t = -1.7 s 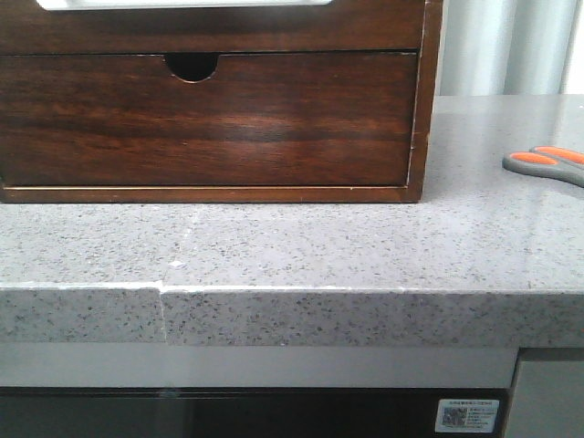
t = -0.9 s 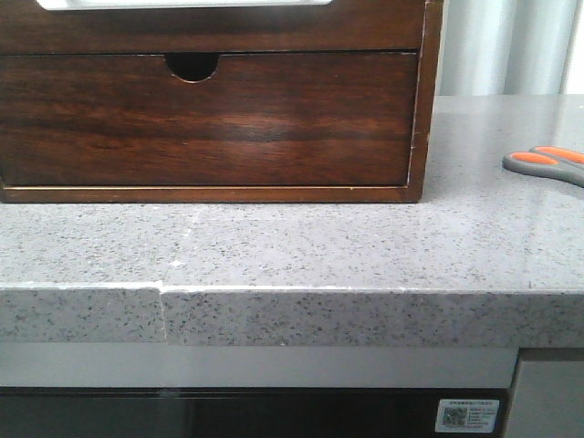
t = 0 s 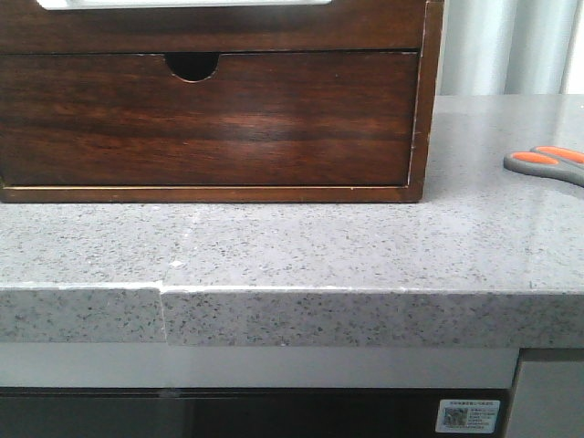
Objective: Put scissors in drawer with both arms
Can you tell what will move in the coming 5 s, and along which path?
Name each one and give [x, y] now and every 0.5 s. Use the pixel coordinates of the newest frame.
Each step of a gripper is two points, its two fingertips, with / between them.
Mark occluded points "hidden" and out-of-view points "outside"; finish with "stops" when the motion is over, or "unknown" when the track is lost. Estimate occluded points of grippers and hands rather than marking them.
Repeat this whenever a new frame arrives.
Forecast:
dark wooden drawer with white handle: [210, 22] [210, 22] [210, 22] [210, 22] [210, 22] [210, 21] [210, 20] [216, 19] [222, 27] [224, 33] [224, 34]
left gripper: outside outside outside outside [71, 4]/[62, 18] [91, 2]/[79, 13] [110, 0]/[95, 7] outside outside outside outside

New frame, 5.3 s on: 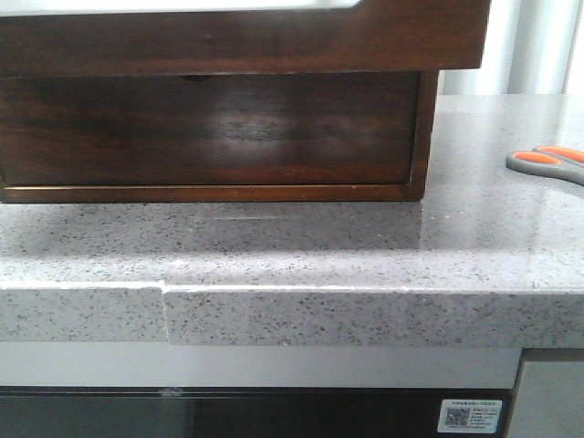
grey and orange scissors: [558, 167] [558, 167] [558, 167] [558, 158] [552, 108] hidden hidden hidden hidden hidden hidden
right gripper: outside outside [579, 172]/[582, 154] [580, 183]/[582, 165] [581, 132]/[582, 116] outside outside outside outside outside outside

